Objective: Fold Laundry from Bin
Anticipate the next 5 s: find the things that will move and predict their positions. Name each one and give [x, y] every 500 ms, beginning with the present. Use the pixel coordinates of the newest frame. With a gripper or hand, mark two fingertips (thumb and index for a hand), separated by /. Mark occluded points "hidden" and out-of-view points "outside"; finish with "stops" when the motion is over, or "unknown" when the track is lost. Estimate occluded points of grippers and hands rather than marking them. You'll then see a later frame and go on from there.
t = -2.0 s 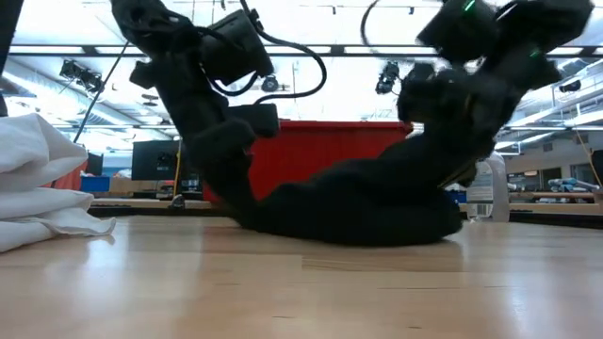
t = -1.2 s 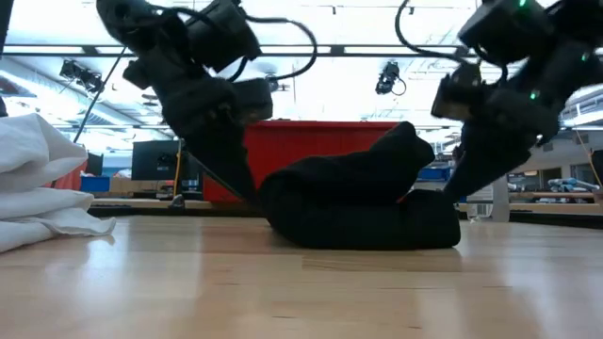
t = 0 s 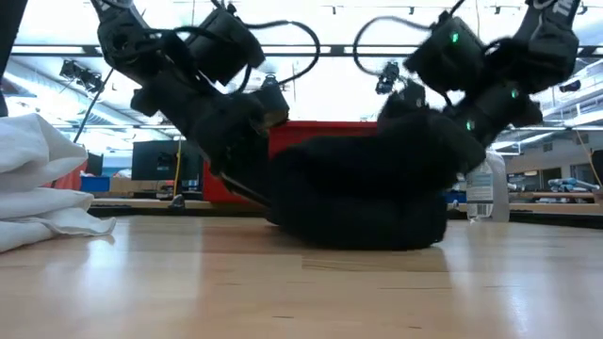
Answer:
folded black garment: [361, 183] [311, 122] [267, 74] [179, 36] [83, 33] [32, 82] [26, 108] [27, 110] [28, 117] [29, 124] [30, 127]
robot's left gripper: [294, 213]/[296, 207] [265, 153]/[260, 142] [222, 86]/[209, 68] [138, 24]/outside outside outside outside outside outside outside outside
robot's right gripper: [372, 216]/[369, 220] [331, 155]/[329, 163] [290, 84]/[291, 99] outside/[200, 21] outside outside [72, 106]/[87, 120] [74, 57]/[88, 71] [102, 133]/[113, 134] [122, 96]/[131, 105] outside/[60, 3]

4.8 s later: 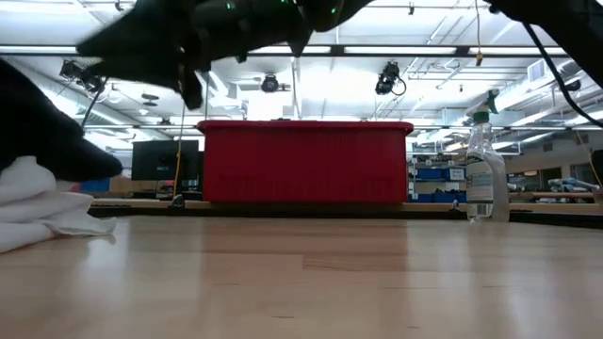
robot's left gripper: outside outside outside [28, 72]/[6, 60] [55, 126]/[43, 121] outside [235, 48]/[241, 40] [280, 85]/[286, 80] [301, 110]/[310, 104] [305, 140]/[318, 134] [292, 178]/[306, 174]
robot's right gripper: [85, 43]/[95, 63] outside outside outside/[220, 10] [244, 6]/[250, 28] outside [309, 5]/[312, 14] [338, 59]/[342, 63] [347, 71]/[351, 75] [351, 80]/[354, 84] [350, 79]/[354, 83]

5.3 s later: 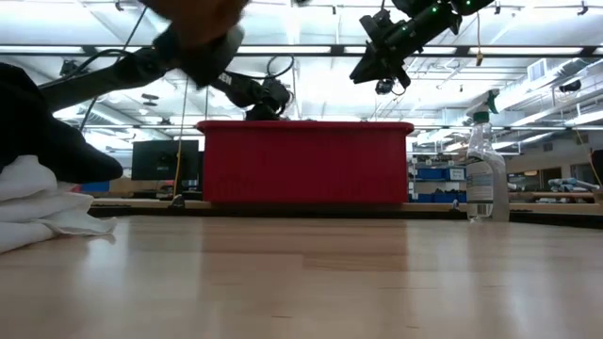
dark blue garment with tags: hidden hidden hidden hidden hidden hidden hidden hidden hidden [306, 136] [309, 115]
human hand: [297, 0]/[217, 47] [268, 59]/[175, 106] [247, 81]/[155, 119] [239, 47]/[167, 63] [231, 14]/[179, 8] [287, 28]/[221, 96] [280, 151]/[162, 193] [209, 127]/[162, 162] outside outside outside
robot's left gripper: [296, 167]/[309, 161] [287, 165]/[299, 161] [280, 200]/[292, 197] [286, 198]/[286, 198] [301, 136]/[301, 136] [301, 161]/[305, 159] [293, 201]/[309, 196] [289, 201]/[289, 201] [309, 130]/[309, 130] [305, 48]/[305, 48] [302, 26]/[302, 26]
robot's right gripper: [350, 79]/[353, 83] [349, 77]/[352, 82] [349, 76]/[352, 80] [348, 74]/[351, 78] [347, 73]/[351, 77] [347, 73]/[350, 77] [346, 72]/[349, 76] [346, 71]/[349, 75] [347, 72]/[350, 76] [352, 60]/[355, 64] [344, 43]/[347, 48]

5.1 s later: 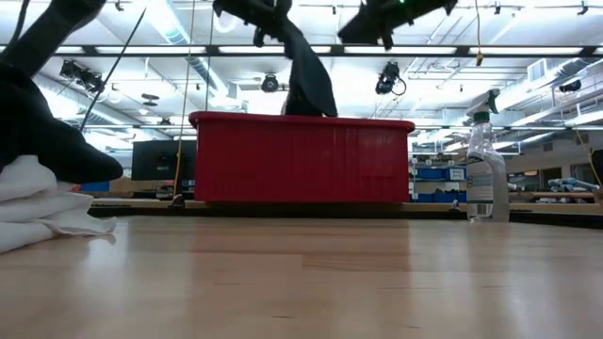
dark blue garment with tags: [310, 111] [313, 108] [315, 105] [318, 102] [318, 102] [318, 103] [348, 126] [396, 163] [437, 196] [448, 209] [448, 209]
robot's left gripper: [303, 33]/[303, 33] [310, 33]/[310, 33] [313, 25]/[313, 25] [307, 26]/[307, 26] outside outside outside outside [299, 143]/[299, 142] [280, 126]/[283, 105] [287, 201]/[304, 183]
robot's right gripper: [338, 36]/[342, 43] [303, 47]/[319, 53] [313, 70]/[330, 68] [338, 57]/[339, 57] [388, 13]/[388, 14] outside outside outside [507, 107]/[507, 109] [489, 108]/[489, 110] [483, 110]/[483, 112]

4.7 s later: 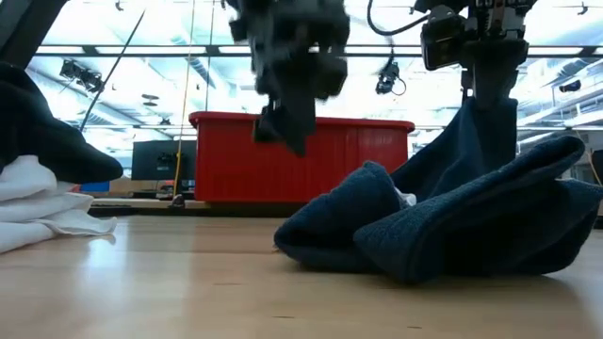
dark blue garment with tags: [448, 209] [448, 209] [449, 209] [449, 202] [409, 120] [405, 58] [369, 108] [382, 97] [420, 128] [406, 163] [413, 185]
robot's left gripper: [301, 153]/[309, 131] [292, 206]/[313, 191] [295, 230]/[320, 220] [289, 203]/[290, 203] [296, 30]/[296, 30] outside [286, 34]/[286, 33] [289, 5]/[289, 4] [271, 43]/[271, 43] [270, 77]/[269, 76] [296, 89]/[295, 77]
robot's right gripper: [484, 110]/[484, 112] [480, 110]/[480, 111] [475, 108]/[475, 110] [476, 107]/[476, 108] outside outside [486, 49]/[485, 50] [476, 36]/[475, 36] [574, 63]/[571, 65] [527, 118]/[524, 119] [536, 146]/[534, 146]

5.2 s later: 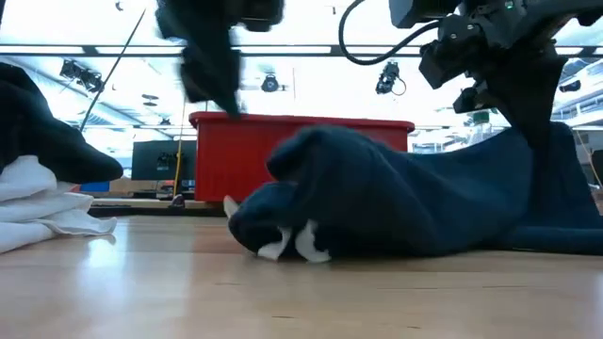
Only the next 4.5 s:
dark blue garment with tags: [419, 193] [430, 196] [441, 199] [446, 203] [425, 212] [404, 221] [391, 226] [391, 226] [389, 217] [387, 207]
robot's left gripper: [239, 115]/[236, 84] [217, 185]/[197, 181] [256, 233]/[258, 229] [297, 181]/[298, 181] [232, 76]/[231, 74] [184, 63]/[161, 11] [120, 208]/[106, 192] [161, 232]/[147, 210] [182, 204]/[181, 201] [218, 76]/[218, 76]
robot's right gripper: [543, 142]/[541, 143] [512, 146]/[511, 147] [505, 145]/[505, 146] [499, 146]/[498, 147] [510, 138]/[509, 139] [508, 140]/[507, 141] [506, 140]/[505, 141] [501, 139]/[500, 141] [495, 139]/[493, 141] [500, 140]/[498, 141]

